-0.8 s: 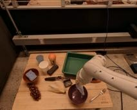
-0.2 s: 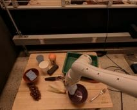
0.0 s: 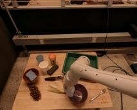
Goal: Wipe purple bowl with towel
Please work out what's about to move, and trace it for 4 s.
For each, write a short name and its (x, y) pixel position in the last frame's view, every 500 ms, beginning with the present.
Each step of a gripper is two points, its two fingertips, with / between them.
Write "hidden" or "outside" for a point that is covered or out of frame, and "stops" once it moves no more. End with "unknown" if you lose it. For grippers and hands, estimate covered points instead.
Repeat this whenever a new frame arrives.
light blue towel: (70, 91) (72, 98) (78, 100) (80, 97) (77, 91) (73, 93) (72, 95) (76, 98) (79, 98)
robot's right gripper: (67, 86)/(64, 85) (68, 94)/(64, 93) (77, 96)/(73, 94) (78, 91)/(74, 89) (76, 86)/(73, 85) (71, 87)/(68, 85) (69, 90)/(66, 89) (76, 93)/(72, 92) (80, 91)/(76, 89)

